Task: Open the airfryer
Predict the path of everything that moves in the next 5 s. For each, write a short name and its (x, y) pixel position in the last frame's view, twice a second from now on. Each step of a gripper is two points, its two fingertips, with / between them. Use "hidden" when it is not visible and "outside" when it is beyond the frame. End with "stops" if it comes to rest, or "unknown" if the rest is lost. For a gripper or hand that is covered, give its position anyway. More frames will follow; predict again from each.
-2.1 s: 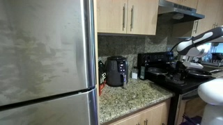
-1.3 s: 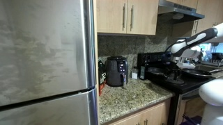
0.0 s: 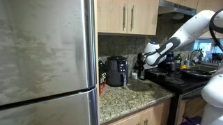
gripper: (141, 70)/(135, 72) (139, 71)/(132, 72) (134, 71)/(128, 71) (132, 71)/(125, 71) (131, 71)/(124, 71) (131, 72)/(124, 71) (132, 72)/(125, 72) (131, 73)/(125, 72) (131, 71)/(125, 69) (143, 66)/(135, 64) (140, 68)/(133, 66)

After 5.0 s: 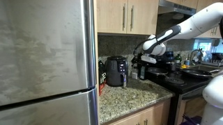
gripper: (140, 68)/(133, 66) (137, 70)/(130, 68) (135, 72)/(128, 71) (134, 73)/(127, 72) (132, 73)/(125, 71) (131, 72)/(125, 71) (133, 70)/(126, 68) (141, 70)/(133, 68) (136, 72)/(129, 71) (133, 73)/(127, 73) (129, 76)/(122, 76)

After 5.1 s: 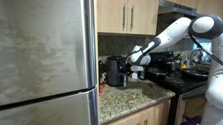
gripper: (128, 76)/(122, 76) (126, 76)/(121, 77) (124, 76)/(121, 77) (124, 77)/(122, 77) (124, 77)/(122, 77) (125, 77)/(123, 78) (126, 78)/(123, 78) (127, 79)/(125, 79) (128, 79)/(126, 80) (129, 80)/(127, 80) (130, 80)/(127, 80)

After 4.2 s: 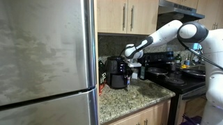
gripper: (128, 79)/(126, 80) (129, 80)/(127, 80) (130, 80)/(128, 80) (131, 80)/(128, 80) (129, 81)/(125, 81) (130, 80)/(124, 80) (130, 79)/(124, 80) (127, 78)/(122, 78) stops

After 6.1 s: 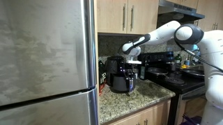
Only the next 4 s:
black air fryer basket with handle: (122, 83) (122, 83) (120, 82) (120, 82) (122, 83) (126, 84) (128, 85) stops
gripper: (131, 82)/(128, 82) (131, 82)/(128, 82) (128, 82)/(125, 82) (128, 82)/(125, 82) (132, 82)/(129, 83) (137, 82)/(134, 83) (140, 83)/(137, 83) (140, 82)/(138, 83) (139, 82)/(136, 83)

